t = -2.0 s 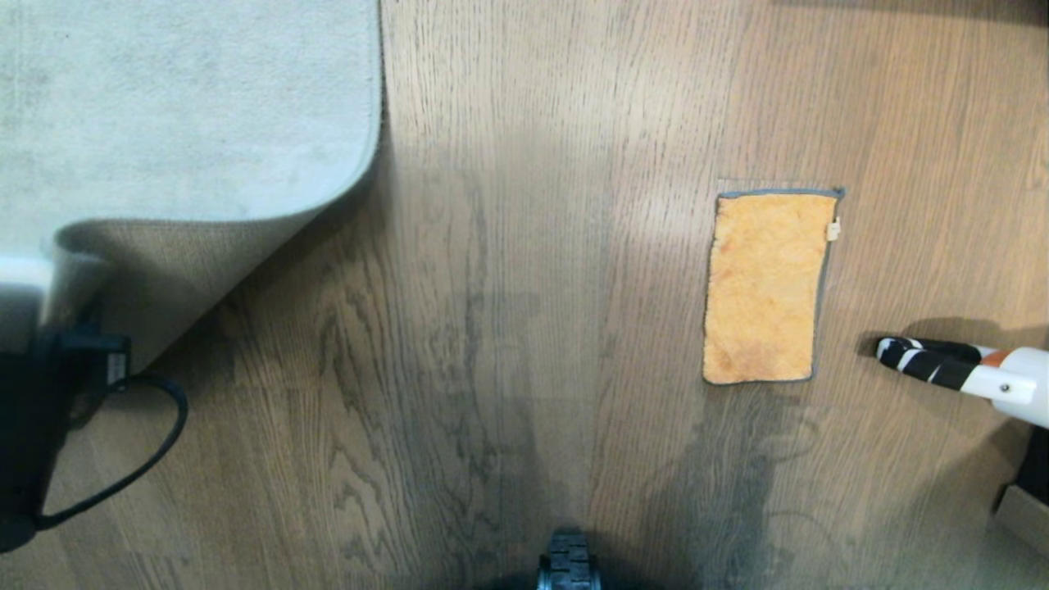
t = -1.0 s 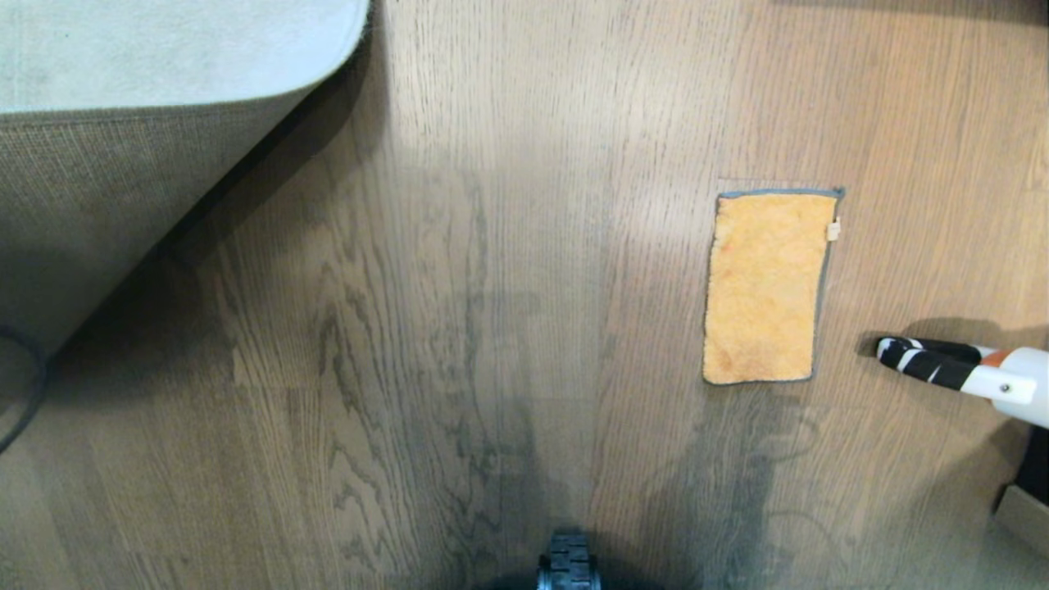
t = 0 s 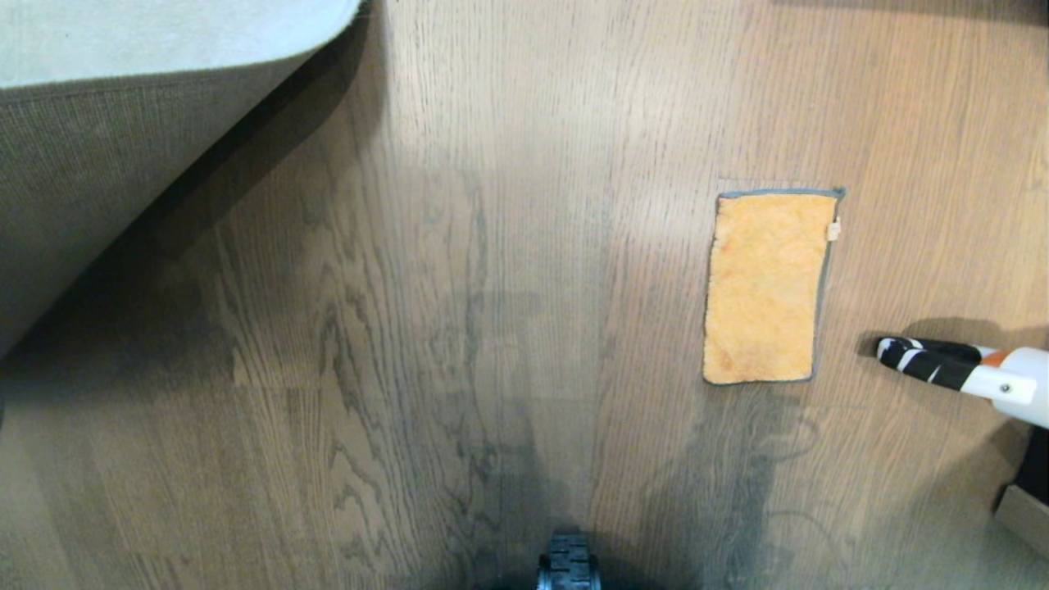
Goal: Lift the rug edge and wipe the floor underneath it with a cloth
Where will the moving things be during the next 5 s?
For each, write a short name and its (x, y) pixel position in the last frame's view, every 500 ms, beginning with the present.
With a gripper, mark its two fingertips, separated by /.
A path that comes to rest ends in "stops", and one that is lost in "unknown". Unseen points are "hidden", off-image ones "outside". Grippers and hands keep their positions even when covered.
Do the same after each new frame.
light grey rug: (115, 108) (113, 112) (111, 115) (111, 116) (113, 126) (120, 160) (127, 184) (128, 187) (165, 192) (212, 197) (259, 203)

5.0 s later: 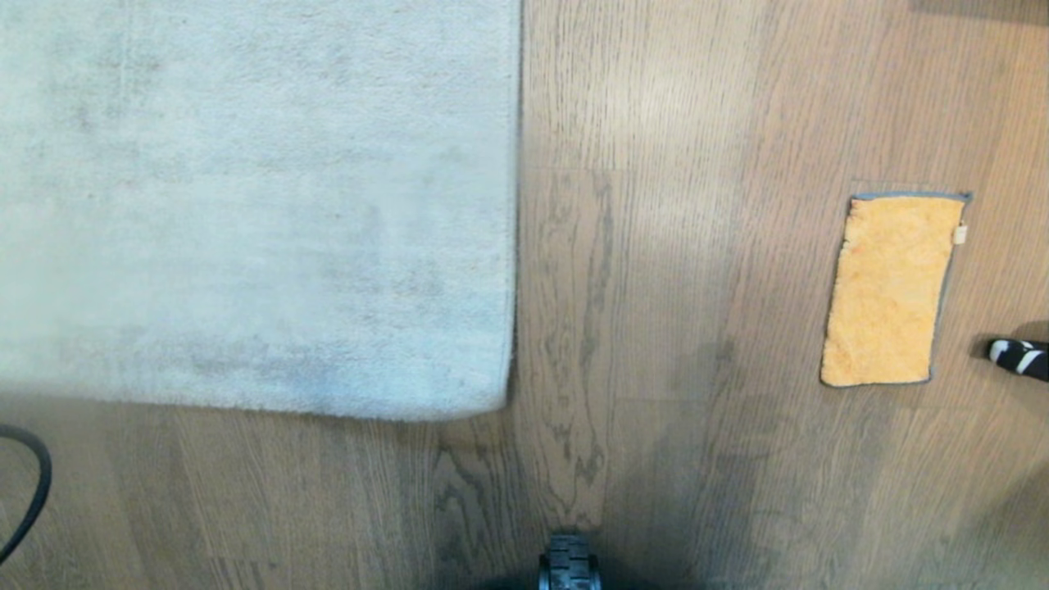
robot's left gripper: outside outside (160, 317)/(164, 317) (361, 392)/(363, 392) (466, 465)/(478, 469) (489, 494)/(550, 519) (471, 519)/(542, 561) (430, 492)/(499, 537) (421, 462)/(489, 505) (424, 430)/(489, 471) (445, 403)/(510, 441)

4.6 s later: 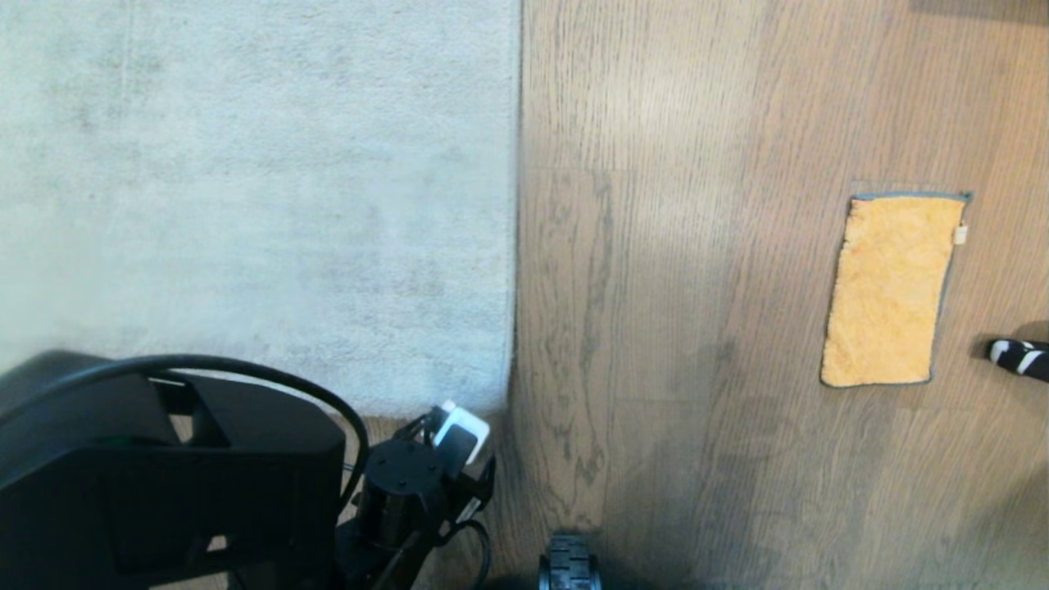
robot's left gripper: (428, 422)/(494, 462) (448, 402)/(512, 440) (455, 400)/(518, 441) (456, 403)/(518, 445) (459, 404)/(520, 448) (456, 400)/(518, 443) (441, 406)/(494, 438) (419, 430)/(421, 431) (312, 434)/(314, 435) (212, 423)/(215, 424) (133, 445)/(137, 445)

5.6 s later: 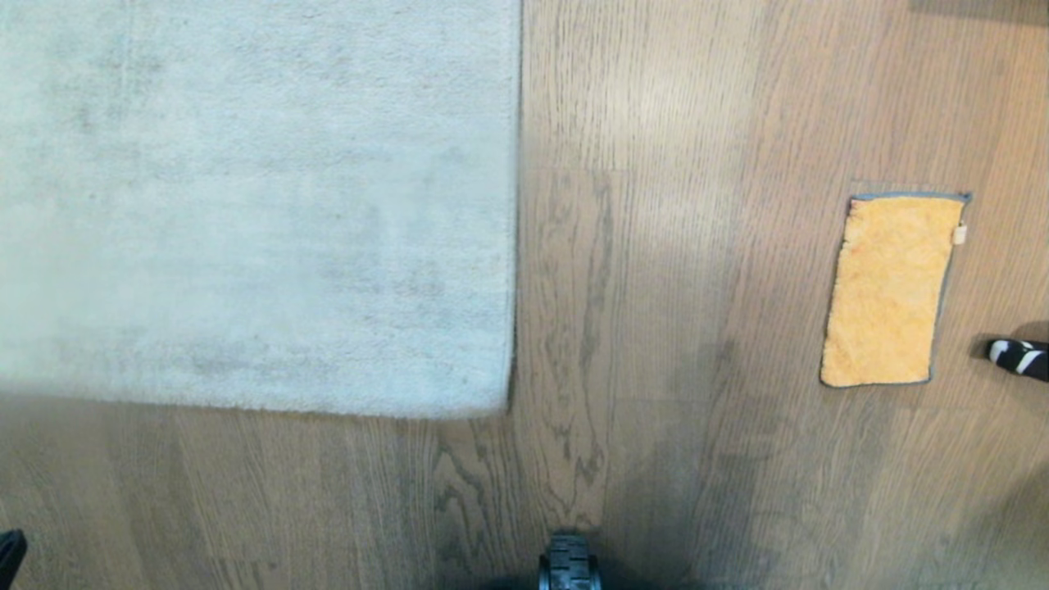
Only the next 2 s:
robot's left gripper: (18, 534)/(22, 534) (28, 586)/(33, 586) outside outside outside

